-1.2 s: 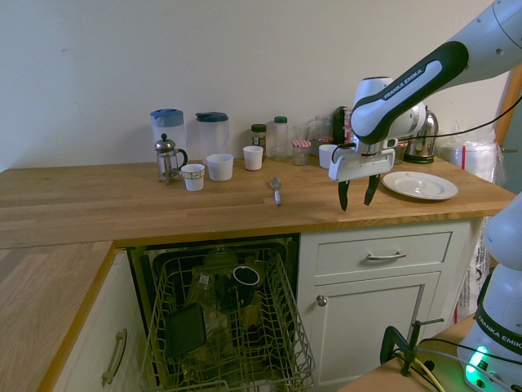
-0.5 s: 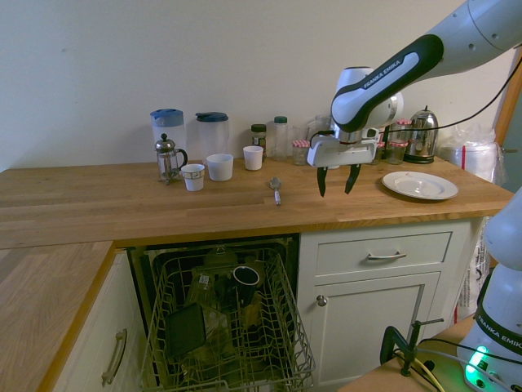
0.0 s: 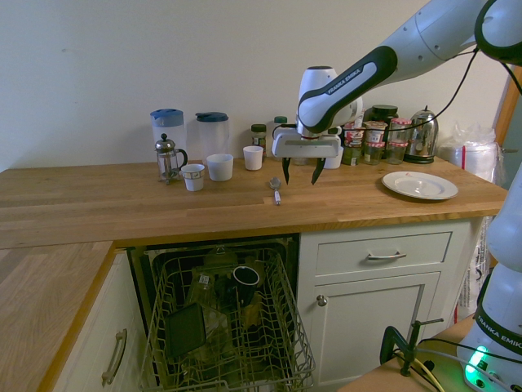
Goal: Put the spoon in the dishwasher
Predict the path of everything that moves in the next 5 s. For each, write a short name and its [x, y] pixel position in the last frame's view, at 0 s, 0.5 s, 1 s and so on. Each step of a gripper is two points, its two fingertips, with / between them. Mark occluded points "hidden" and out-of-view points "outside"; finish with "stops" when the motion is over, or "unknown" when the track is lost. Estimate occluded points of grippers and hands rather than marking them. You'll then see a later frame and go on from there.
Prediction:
metal spoon with white handle: [276, 191] [276, 191] [276, 191] [276, 191] [276, 191] [277, 191] [282, 191] [286, 192] [289, 195] [275, 215] [270, 255]
white gripper with black fingers: [287, 185]/[312, 184] [276, 184]/[300, 185] [271, 188]/[295, 189] [267, 192]/[291, 193] [268, 193]/[285, 193] [274, 192]/[279, 193] [279, 192]/[284, 192] [284, 192]/[289, 192] [286, 195]/[291, 195] [273, 216]/[277, 216] [268, 255]/[272, 255]

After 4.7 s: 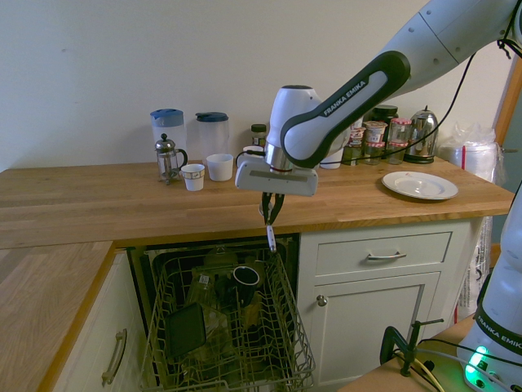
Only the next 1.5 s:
metal spoon with white handle: [268, 225] [270, 280] [262, 316] [260, 327]
white gripper with black fingers: [267, 225]/[271, 225] [269, 280]/[273, 280] [260, 314]/[264, 314] [258, 325]/[262, 325]

